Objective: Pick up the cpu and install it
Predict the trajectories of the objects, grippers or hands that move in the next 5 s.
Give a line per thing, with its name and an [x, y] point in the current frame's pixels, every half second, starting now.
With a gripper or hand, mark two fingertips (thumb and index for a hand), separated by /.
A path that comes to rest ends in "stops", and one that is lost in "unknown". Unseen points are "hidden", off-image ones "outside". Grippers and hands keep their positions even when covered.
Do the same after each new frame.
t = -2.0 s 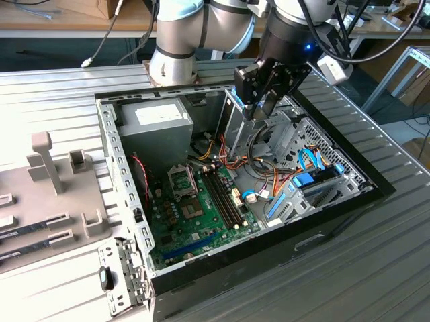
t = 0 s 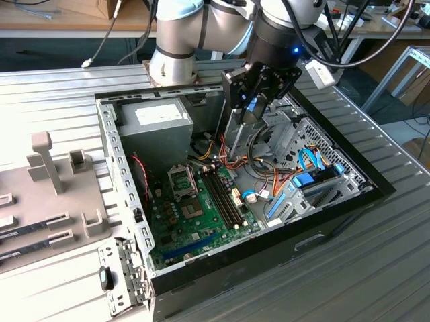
gripper: [256, 117]/[238, 122] [252, 120]/[234, 124] [249, 124]/[231, 128] [246, 126]/[227, 131] [243, 128]/[225, 133] [241, 130]/[222, 135] [240, 132]/[221, 136] stops

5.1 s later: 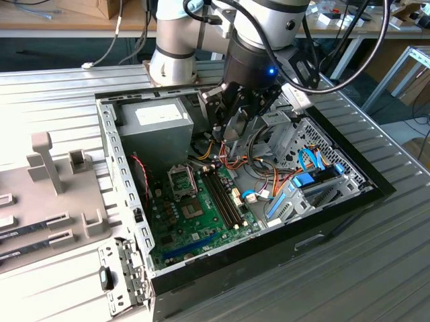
gripper: [239, 134]/[220, 138] [237, 138]/[219, 143] [237, 139]/[218, 143] [236, 139]/[218, 144] [236, 140]/[218, 145] [236, 140]/[218, 145] [236, 141]/[218, 146] stops

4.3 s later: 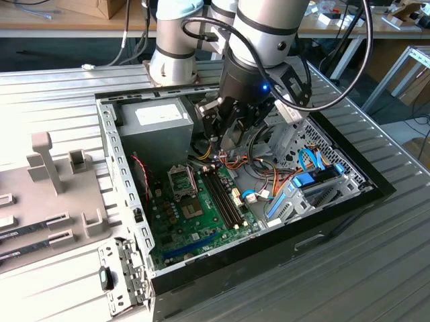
gripper: [235, 143]/[217, 147] [235, 143]/[217, 148] [235, 144]/[217, 149] [234, 145]/[217, 150] [234, 145]/[216, 150] [234, 146]/[216, 151] [234, 147]/[216, 152] [233, 148]/[215, 153] [233, 149]/[215, 154] stops

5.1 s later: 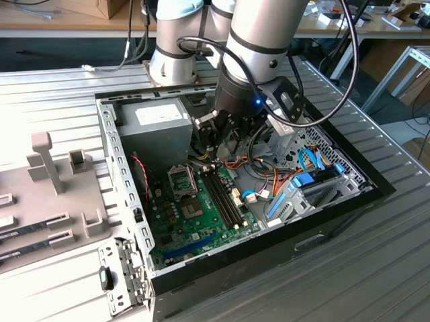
gripper: [231, 152]/[213, 157] [229, 154]/[211, 159] [227, 156]/[210, 161] [227, 157]/[209, 162] [227, 158]/[209, 163] [226, 159]/[208, 164] [224, 161]/[206, 166] [223, 163]/[205, 169] [222, 165]/[205, 170] [221, 167]/[203, 172] [219, 169]/[201, 174]

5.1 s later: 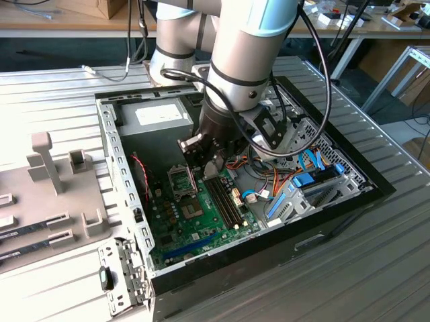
gripper: [219, 169]/[201, 175] [217, 171]/[199, 177] [216, 172]/[198, 178] [215, 173]/[197, 179] [212, 176]/[194, 182] [209, 179]/[191, 185] [204, 183]/[186, 189] [203, 188]/[185, 194] [203, 196]/[185, 201] stops

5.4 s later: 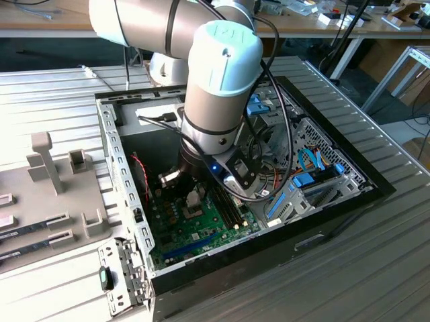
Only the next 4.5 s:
human hand: outside [427, 298]/[429, 290] [424, 294]/[429, 284] [421, 287]/[429, 274] [421, 286]/[429, 274] [422, 285]/[429, 273] [423, 284]/[429, 273] [424, 284]/[429, 274] [424, 285]/[429, 276] [425, 286]/[429, 278]
gripper: [202, 198]/[184, 204] [201, 201]/[184, 207] [202, 205]/[185, 211] stops

